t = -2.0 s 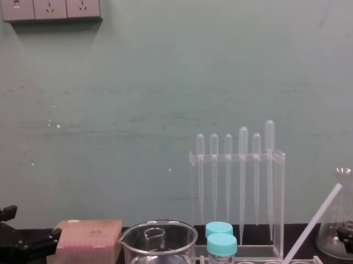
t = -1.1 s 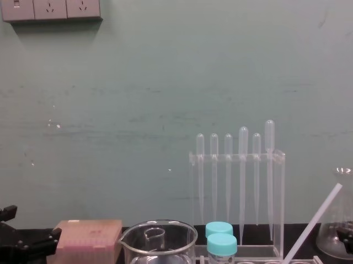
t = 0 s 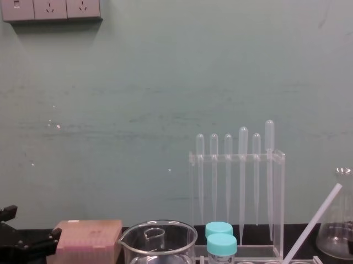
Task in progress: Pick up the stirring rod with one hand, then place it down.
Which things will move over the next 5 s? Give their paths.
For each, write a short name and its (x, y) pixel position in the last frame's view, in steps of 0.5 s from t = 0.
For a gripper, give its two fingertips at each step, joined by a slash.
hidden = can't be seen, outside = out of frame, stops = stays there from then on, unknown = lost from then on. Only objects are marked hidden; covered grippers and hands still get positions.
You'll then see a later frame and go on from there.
white stirring rod: (296, 248) (296, 248) (296, 248) (296, 248) (296, 248) (296, 248) (295, 246) (294, 244) (294, 208) (294, 173) (293, 145)
right black gripper: outside outside (304, 202)/(324, 220) (300, 204)/(319, 219) (295, 207)/(313, 218) (291, 210)/(307, 217) (294, 210)/(304, 214) (297, 210)/(301, 212) (292, 176)/(296, 177) (287, 142)/(291, 142) (283, 115)/(287, 114)

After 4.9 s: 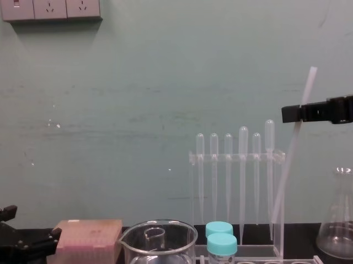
white stirring rod: (293, 145) (292, 145) (291, 148) (292, 149) (294, 151) (294, 155) (293, 160) (292, 164) (289, 185) (284, 201) (282, 214)
right black gripper: (283, 115)/(287, 114) (282, 115)/(286, 114) (281, 119)/(285, 118) (281, 119)/(285, 118) (283, 122)/(287, 121) (283, 125)/(287, 125) (282, 130)/(286, 129) (281, 134)/(285, 133) (277, 153)/(281, 152) (272, 168)/(276, 167) (269, 180)/(273, 178)

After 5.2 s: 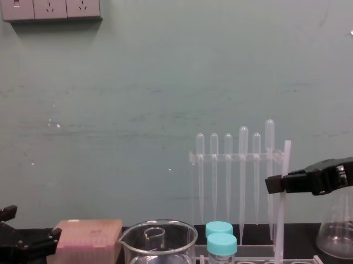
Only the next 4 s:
white stirring rod: (281, 219) (280, 234) (281, 238) (277, 241) (273, 244) stops
right black gripper: (268, 185)/(271, 183) (265, 202)/(268, 199) (266, 206)/(269, 203) (261, 210)/(271, 201) (255, 213)/(275, 197) (261, 219)/(279, 202) (317, 218)/(335, 201) (329, 238)/(345, 228) (339, 254)/(352, 250)

